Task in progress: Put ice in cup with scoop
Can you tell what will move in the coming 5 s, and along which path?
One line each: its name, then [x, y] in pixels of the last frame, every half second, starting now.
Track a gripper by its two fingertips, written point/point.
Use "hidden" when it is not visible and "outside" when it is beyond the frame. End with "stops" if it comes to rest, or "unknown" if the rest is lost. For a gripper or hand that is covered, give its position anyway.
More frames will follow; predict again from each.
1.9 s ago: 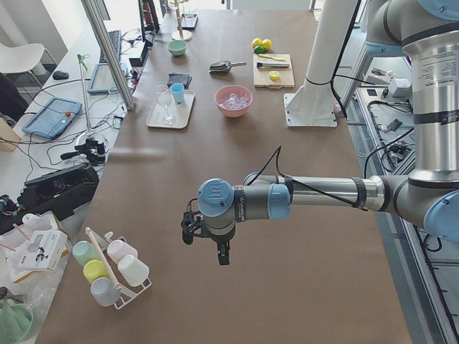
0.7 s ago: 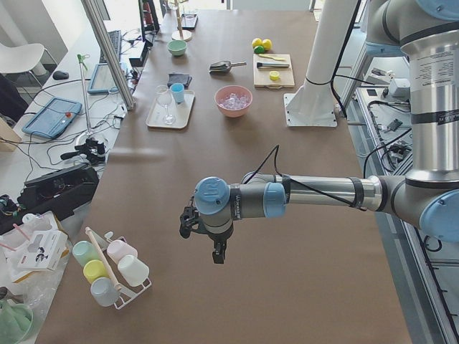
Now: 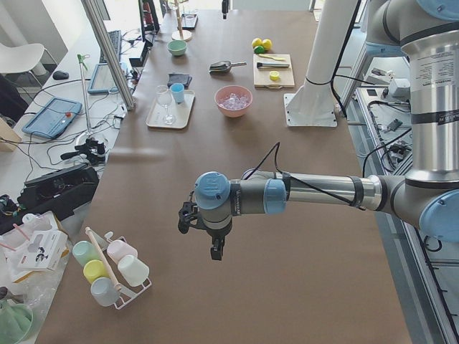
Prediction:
metal scoop: [224, 67] [224, 67] [224, 67] [224, 67] [224, 67] [224, 66] [223, 63] [222, 61] [216, 53] [211, 47] [217, 49]
robot's left gripper: [219, 254]/[223, 227] [219, 254]/[223, 227] [219, 253]/[223, 227] [219, 253]/[224, 227] [220, 251]/[224, 224] [219, 249]/[224, 223] [211, 218]/[221, 196] [209, 176]/[224, 161] [213, 151]/[232, 144] [221, 132]/[239, 130] [221, 132]/[239, 132]
robot's right gripper: [225, 18]/[227, 13] [235, 38]/[237, 31] [242, 55]/[243, 48] [243, 65]/[244, 58] [243, 68]/[243, 60] [243, 68]/[243, 63] [243, 67]/[243, 65] [242, 65]/[242, 63] [235, 54]/[235, 52] [230, 47]/[229, 44] [235, 42]/[233, 40]

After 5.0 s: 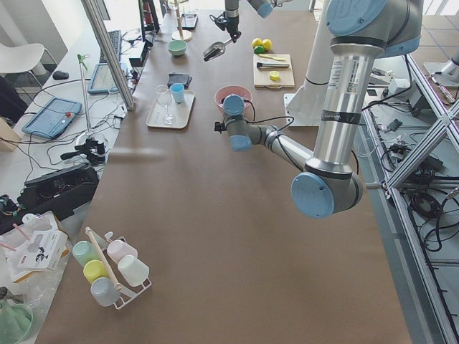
metal scoop: [217, 49] [227, 53] [236, 57] [240, 61] [240, 67] [241, 72] [239, 78] [237, 84] stops
robot's left gripper: [221, 132]/[238, 132] [220, 128]/[238, 129] [221, 126]/[238, 127] [224, 125]/[241, 127] [224, 125]/[241, 126] [225, 123]/[242, 123] stops
robot's right gripper: [235, 42]/[233, 40] [239, 36]/[236, 34] [247, 35]/[243, 34] [249, 36]/[245, 35] [248, 38]/[244, 37] [250, 44]/[247, 43] [249, 52]/[246, 51] [247, 58]/[243, 57] [244, 63]/[241, 62] stops

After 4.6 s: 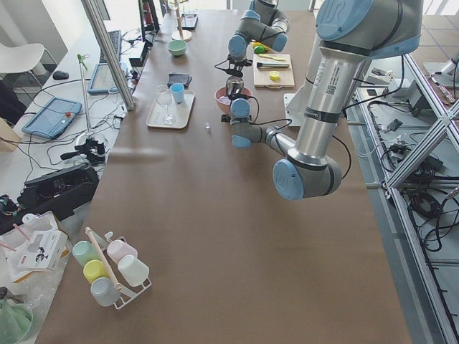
robot's right gripper: [243, 65]/[239, 64] [242, 67]/[238, 66] [241, 69]/[238, 68] [240, 71]/[237, 70] [240, 72]/[236, 71] [240, 73]/[237, 72] [241, 72]/[237, 72] [239, 72]/[236, 72] stops

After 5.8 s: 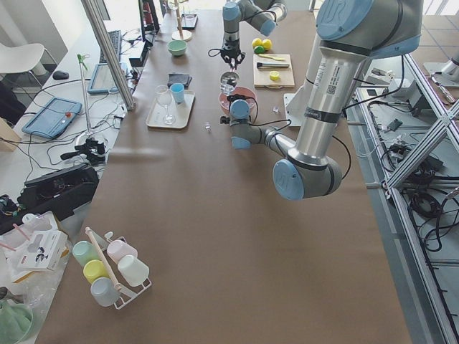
metal scoop: [229, 81] [216, 70] [204, 67] [192, 67] [187, 67] [187, 67] [187, 67] [189, 66] [194, 63] [199, 60] [207, 55]
robot's left gripper: [225, 122]/[242, 122] [225, 124]/[242, 123] [224, 128]/[240, 127] [217, 135]/[233, 134] [209, 143]/[225, 139] [206, 156]/[224, 151] [195, 178]/[215, 173] [186, 208]/[208, 200] [190, 248]/[211, 233] [203, 276]/[219, 254] [208, 279]/[219, 252]
robot's right gripper: [236, 69]/[232, 69] [230, 60]/[226, 60] [221, 56]/[218, 55] [210, 57]/[208, 55] [209, 56]/[207, 55] [209, 56]/[207, 54] [209, 54]/[208, 52] [211, 52]/[209, 50] [212, 52]/[210, 50] [216, 51]/[214, 48] [231, 43]/[230, 41]

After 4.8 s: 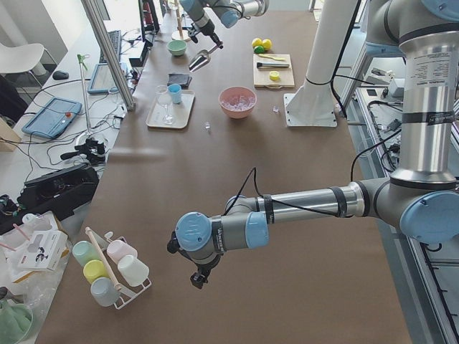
metal scoop: [202, 59] [213, 51] [221, 51] [225, 61] [226, 65] stops
robot's left gripper: [206, 280]/[220, 255] [210, 278]/[217, 250] [207, 273]/[211, 245] [213, 277]/[215, 248] stops
robot's right gripper: [223, 47]/[222, 45] [238, 41]/[237, 39] [240, 48]/[240, 46] [244, 62]/[244, 60] [247, 67]/[247, 65] [247, 69]/[247, 66] [242, 65]/[242, 58] [232, 41]/[231, 34] [232, 16]/[232, 9] [238, 6]/outside [237, 6]/[238, 0]

